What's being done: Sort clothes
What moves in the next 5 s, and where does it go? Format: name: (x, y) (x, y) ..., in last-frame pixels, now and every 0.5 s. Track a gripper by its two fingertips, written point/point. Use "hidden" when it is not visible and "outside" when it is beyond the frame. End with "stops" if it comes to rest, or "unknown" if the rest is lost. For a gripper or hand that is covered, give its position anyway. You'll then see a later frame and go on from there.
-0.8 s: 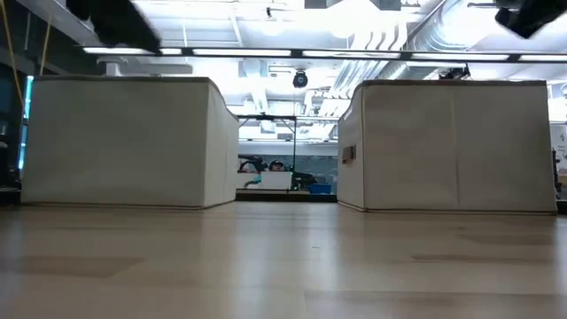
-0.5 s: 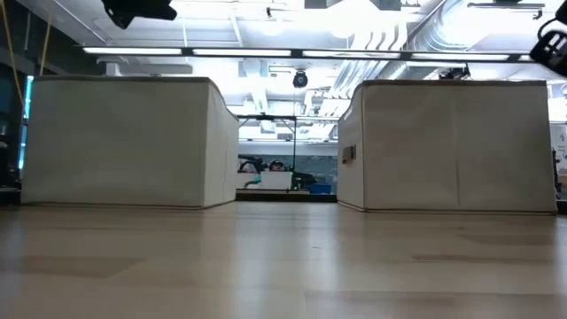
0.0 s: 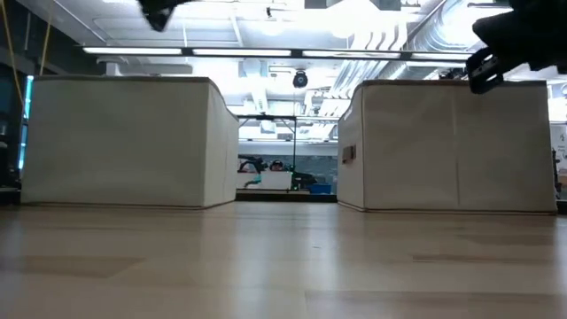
robot's left gripper: outside (221, 7)/outside (169, 0)/outside (144, 28)/(138, 23) (150, 49)/(150, 49) (141, 63)/(141, 63) (142, 70)/(142, 70) stops
robot's right gripper: (474, 25)/(474, 25) (473, 59)/(473, 59) (473, 70)/(473, 70) stops

